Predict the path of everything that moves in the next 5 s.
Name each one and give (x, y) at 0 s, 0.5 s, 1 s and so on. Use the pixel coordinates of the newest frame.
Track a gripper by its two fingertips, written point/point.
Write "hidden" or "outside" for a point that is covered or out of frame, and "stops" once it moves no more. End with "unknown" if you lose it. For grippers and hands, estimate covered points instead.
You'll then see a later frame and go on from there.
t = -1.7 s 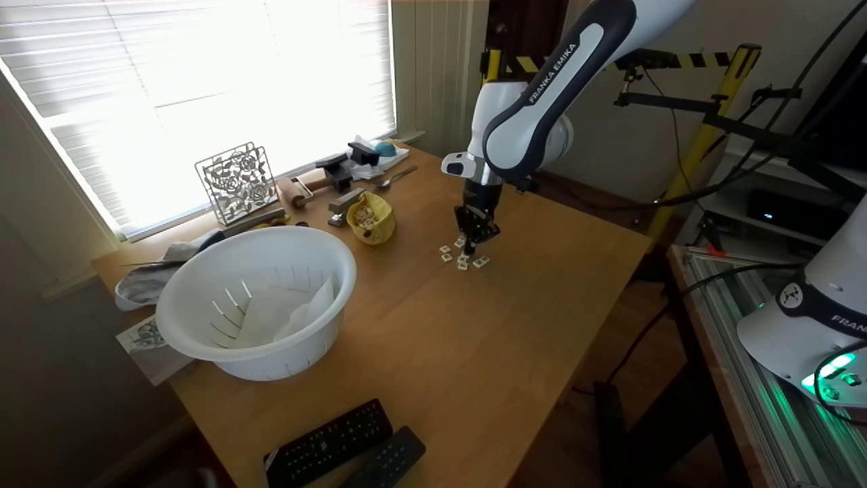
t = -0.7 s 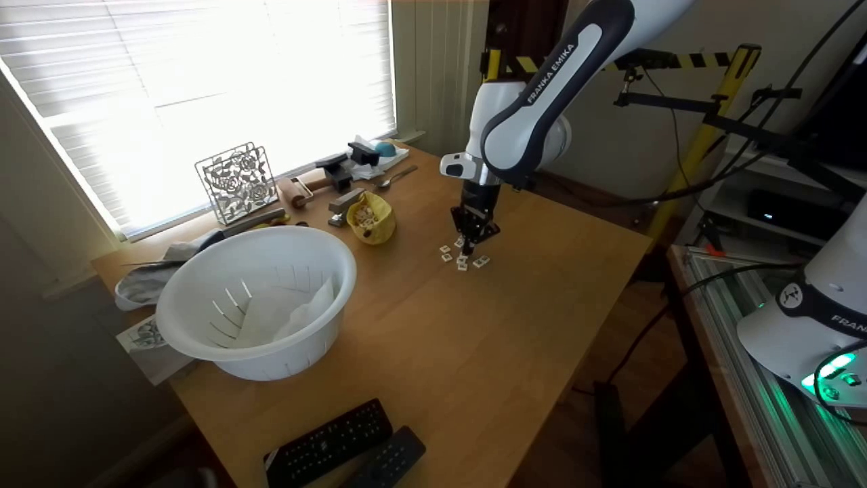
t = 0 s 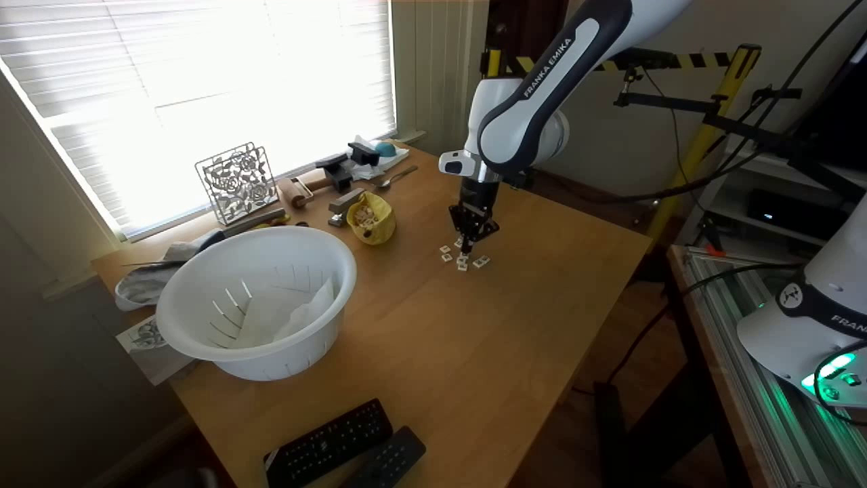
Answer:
cream letter tile: (484, 259) (484, 259) (484, 259) (484, 259) (484, 259) (483, 259) (483, 256) (483, 244) (480, 246) (473, 247) (468, 249)
gripper: (467, 252)/(467, 252) (465, 241)/(465, 241) (479, 239)/(479, 239) (492, 247)/(492, 247) (492, 252)/(492, 252) (486, 257)/(487, 257) (483, 254)/(483, 255) (485, 244)/(485, 244) (481, 246)/(481, 246) (475, 247)/(474, 247) (469, 248)/(469, 248)

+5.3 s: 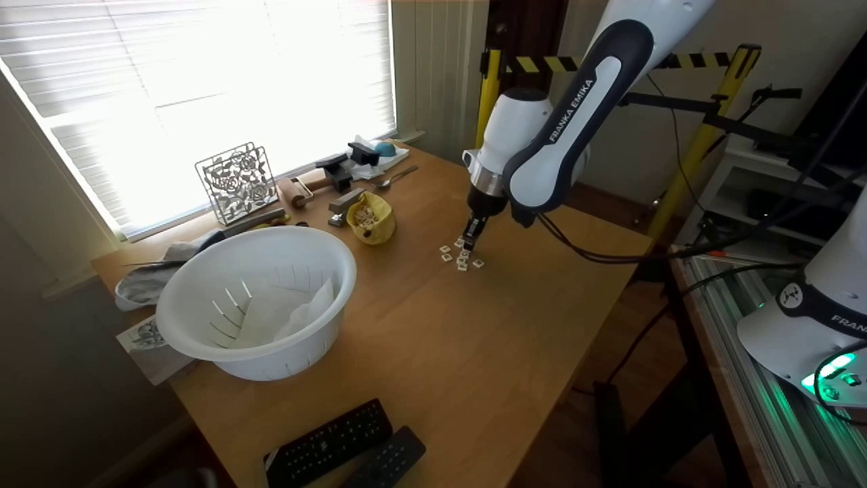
gripper: (468, 249)/(468, 249) (467, 251)/(467, 251) (467, 251)/(466, 251) (465, 252)/(465, 252) (460, 247)/(460, 247) (470, 252)/(470, 252) (482, 259)/(481, 260) (489, 259)/(488, 259) (490, 254)/(489, 254) (481, 258)/(481, 258) (479, 262)/(479, 262)

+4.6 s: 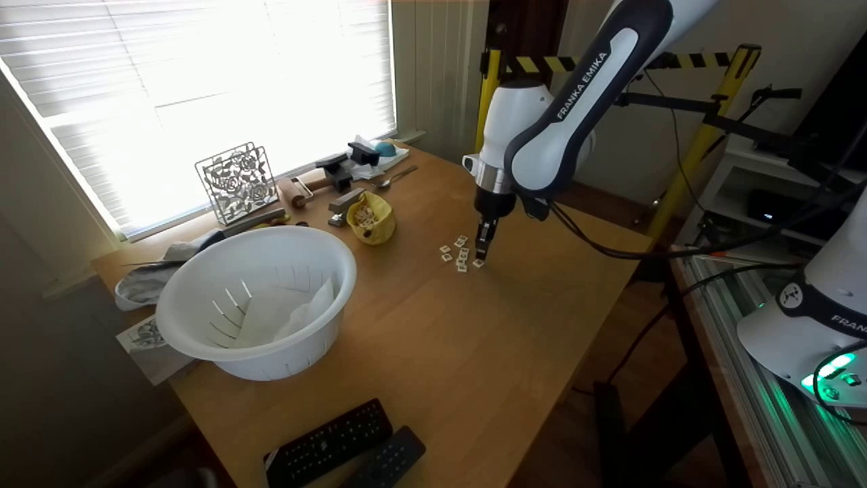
cream letter tile: (478, 263) (478, 262) (477, 262) (476, 251) (469, 245) (460, 242) (454, 241) (454, 243) (454, 245) (453, 249) (448, 256)
cream letter tile: (459, 244) (459, 244) (459, 244) (459, 244) (458, 244) (455, 245) (453, 246) (452, 248) (451, 250) (448, 253) (443, 260)
gripper: (480, 259)/(480, 259) (480, 262)/(480, 263) (479, 261)/(479, 261) (480, 250)/(479, 250) (472, 245)/(472, 245) (460, 241)/(460, 241) (457, 239)/(457, 239) (463, 240)/(462, 241) (460, 243)/(460, 244) (455, 250)/(455, 250) (451, 255)/(451, 256)

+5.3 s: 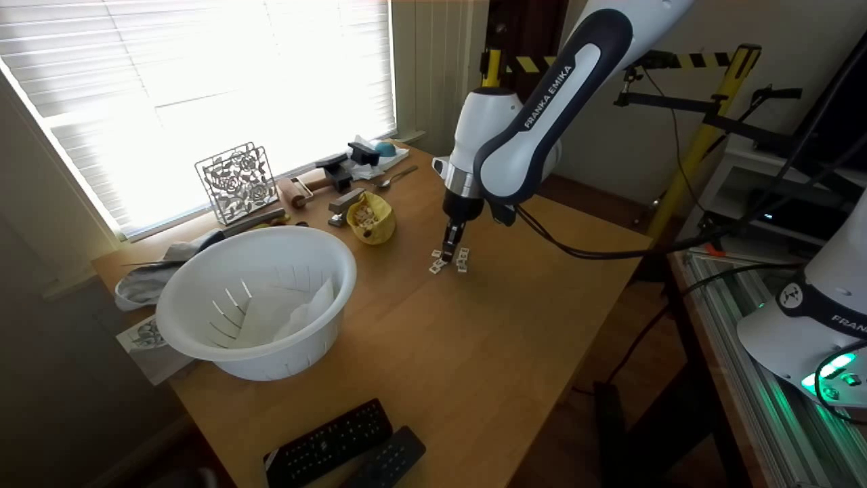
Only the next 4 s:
gripper: (447, 261)/(447, 261) (444, 266)/(444, 266) (444, 267)/(444, 267) (441, 262)/(441, 262) (448, 262)/(448, 262) (451, 260)/(451, 261) (453, 249)/(453, 258) (459, 234)/(460, 254) (468, 225)/(468, 247)

